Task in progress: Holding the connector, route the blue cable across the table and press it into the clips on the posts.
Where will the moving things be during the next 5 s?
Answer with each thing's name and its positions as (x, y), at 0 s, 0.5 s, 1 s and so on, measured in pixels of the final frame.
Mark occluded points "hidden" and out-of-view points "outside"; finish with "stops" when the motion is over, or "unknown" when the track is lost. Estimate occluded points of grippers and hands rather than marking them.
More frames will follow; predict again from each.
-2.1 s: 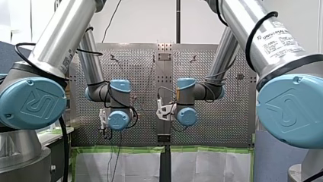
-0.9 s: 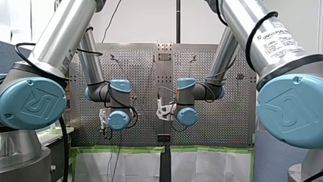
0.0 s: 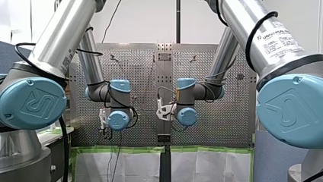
blue cable with connector: (118, 151) (118, 151) (118, 151) (118, 151) (118, 151) (118, 151) (118, 151) (118, 151) (117, 149) (116, 144) (115, 140)
robot's left gripper: (132, 110) (132, 110) (132, 110) (132, 110) (132, 110) (132, 110) (132, 110) (132, 110) (126, 111) (121, 104) (125, 98)
robot's right gripper: (173, 108) (173, 108) (173, 108) (173, 108) (173, 108) (173, 108) (173, 109) (173, 109) (170, 111) (171, 118) (164, 105)

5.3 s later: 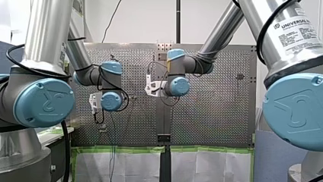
blue cable with connector: (114, 137) (108, 132) (102, 126) (97, 122) (94, 118) (93, 116) (95, 115) (93, 115) (88, 115) (89, 115) (96, 116)
robot's left gripper: (122, 96) (112, 84) (112, 71) (110, 65) (106, 57) (108, 55) (105, 55) (103, 57) (104, 58) (103, 62) (103, 63)
robot's right gripper: (159, 92) (151, 67) (149, 65) (148, 59) (144, 60) (141, 59) (139, 59) (139, 57) (142, 57) stops

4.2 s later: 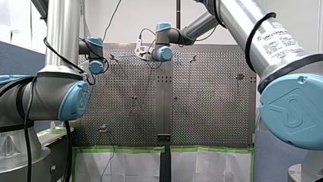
blue cable with connector: (85, 115) (92, 115) (99, 116) (100, 115) (98, 115) (100, 114) (100, 113) (102, 113) (101, 114) (100, 114) (97, 116)
robot's left gripper: (102, 59) (104, 62) (104, 62) (104, 63) (107, 60) (114, 60) (119, 55) (124, 54) (124, 56) (124, 56) (123, 61)

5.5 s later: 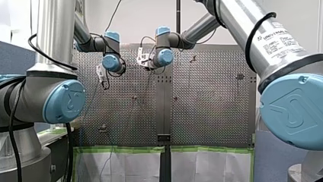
blue cable with connector: (89, 118) (88, 125) (88, 128) (105, 130) (106, 128) (102, 126) (109, 126) (112, 126) (114, 125) (114, 124) (110, 121)
robot's left gripper: (123, 68) (124, 87) (124, 93) (124, 98) (125, 98) (124, 99) (125, 94) (124, 94) (124, 97) (125, 97) (134, 94)
robot's right gripper: (147, 66) (149, 75) (151, 85) (151, 93) (152, 97) (155, 96) (159, 96) stops

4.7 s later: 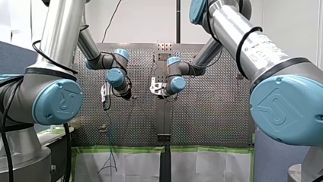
blue cable with connector: (112, 123) (109, 119) (113, 118) (114, 116) (112, 116) (113, 116) (110, 115) (108, 114) (110, 109) (111, 106) (112, 103)
robot's left gripper: (128, 95) (137, 93) (143, 91) (145, 96) (146, 93) (146, 99) (144, 99) (145, 99) (144, 91) (144, 85) (146, 83)
robot's right gripper: (159, 96) (161, 96) (162, 96) (163, 96) (163, 96) (163, 96) (163, 96) (163, 96) (164, 88) (166, 78) (166, 77)

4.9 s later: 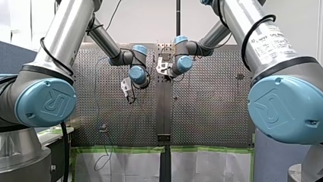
blue cable with connector: (111, 104) (114, 102) (117, 100) (117, 97) (116, 96) (117, 96) (118, 95) (119, 95) stops
robot's left gripper: (145, 83) (146, 82) (145, 72) (145, 64) (146, 58) (144, 62) (143, 61) (143, 62) (143, 64) (145, 62) (151, 54)
robot's right gripper: (166, 77) (166, 76) (167, 66) (172, 52) (170, 55) (172, 55) (176, 55) (180, 58) stops

